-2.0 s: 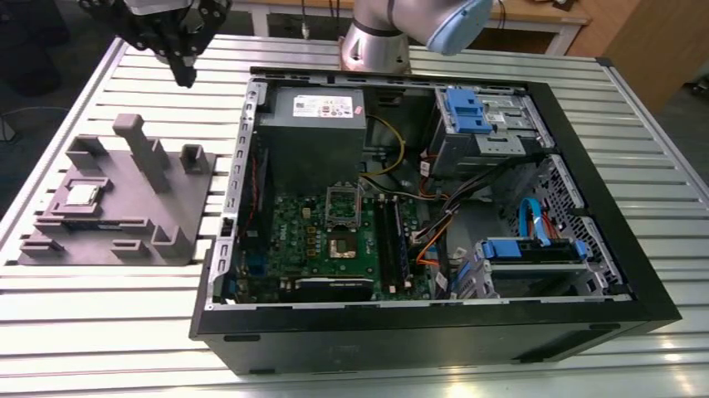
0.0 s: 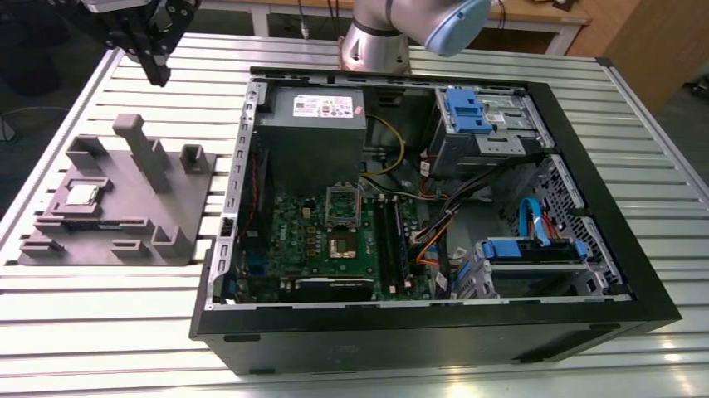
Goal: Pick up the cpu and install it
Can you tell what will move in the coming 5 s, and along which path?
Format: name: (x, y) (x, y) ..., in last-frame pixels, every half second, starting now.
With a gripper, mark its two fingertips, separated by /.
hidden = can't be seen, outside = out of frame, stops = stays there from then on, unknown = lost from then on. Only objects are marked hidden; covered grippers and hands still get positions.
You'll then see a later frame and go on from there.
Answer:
gripper: (164, 89)/(164, 89) (161, 89)/(160, 89) (157, 89)/(157, 89) (154, 89)/(154, 89) (151, 88)/(150, 88) (147, 88)/(147, 88) (144, 88)/(144, 88) (140, 88)/(140, 88) (137, 88)/(137, 88) (134, 88)/(133, 88) (130, 88)/(130, 88)

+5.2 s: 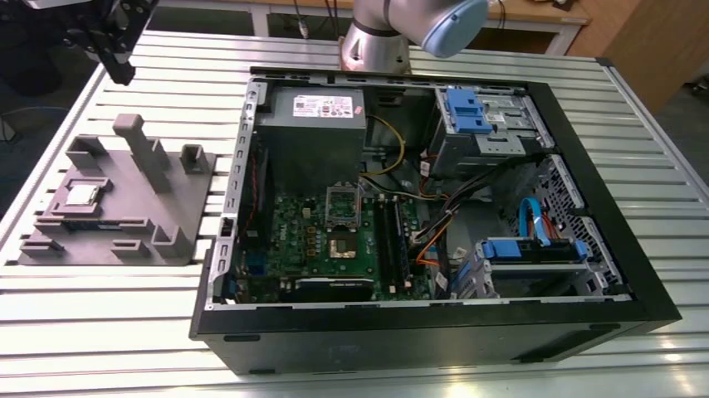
gripper: (129, 88)/(129, 88) (125, 88)/(125, 88) (122, 88)/(122, 88) (118, 88)/(118, 88) (112, 88)/(112, 88) (109, 88)/(109, 88) (105, 88)/(105, 88) (102, 88)/(102, 88) (98, 88)/(98, 88) (95, 88)/(95, 88) (92, 88)/(91, 88)

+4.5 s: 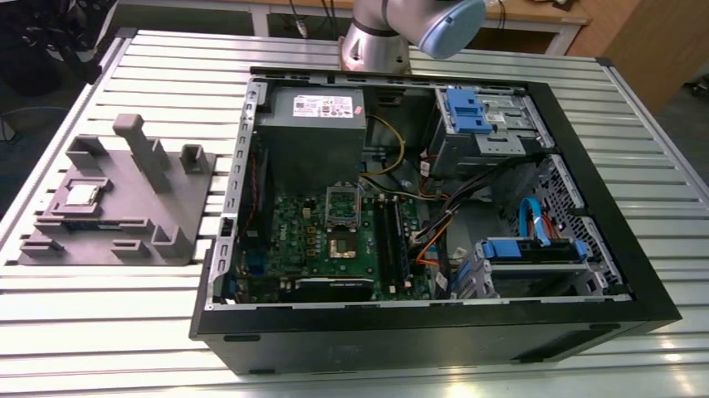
gripper: (95, 88)/(95, 88) (92, 88)/(91, 88) (88, 88)/(88, 88) (85, 88)/(84, 88) (81, 87)/(81, 87) (78, 87)/(77, 87) (72, 87)/(72, 87) (68, 87)/(68, 87) (65, 87)/(64, 87) (61, 87)/(61, 87) (58, 87)/(57, 87)

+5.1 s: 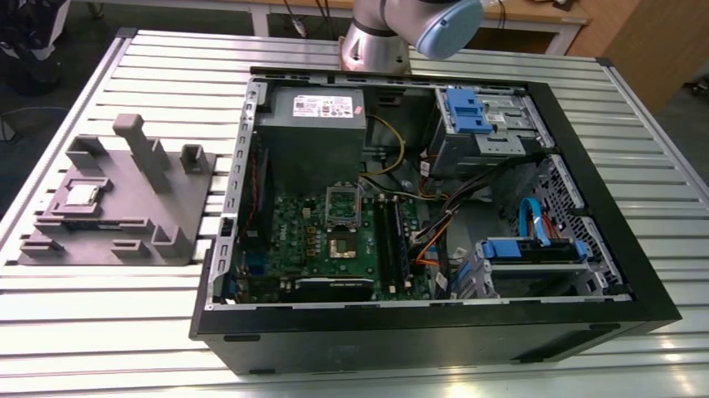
gripper: (57, 87)/(57, 87) (53, 87)/(53, 87) (50, 87)/(50, 87) (46, 87)/(46, 87) (43, 87)/(43, 87) (39, 87)/(39, 87) (36, 87)/(36, 87) (32, 87)/(32, 87) (29, 87)/(29, 87) (25, 87)/(25, 87) (22, 87)/(22, 87)

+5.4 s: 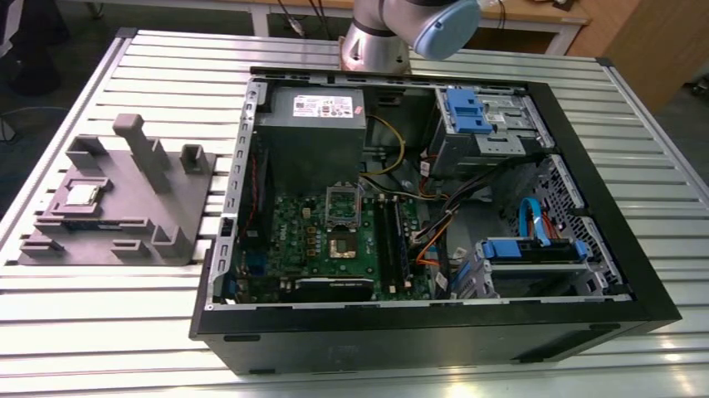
gripper: (19, 87)/(19, 87) (12, 87)/(12, 87) (9, 86)/(9, 86) (5, 86)/(5, 86) (2, 86)/(2, 86) outside outside outside outside stops

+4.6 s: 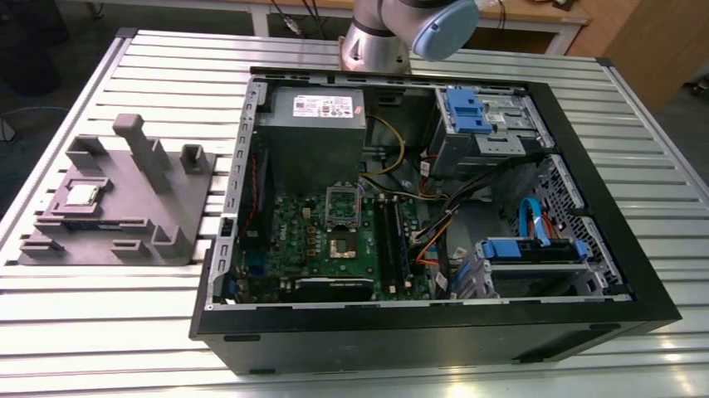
gripper: outside outside outside (7, 87)/outside (12, 86)/outside (19, 88)/outside (19, 88)/outside (21, 89)/outside (24, 93)/outside (26, 95)/outside (28, 98)/outside

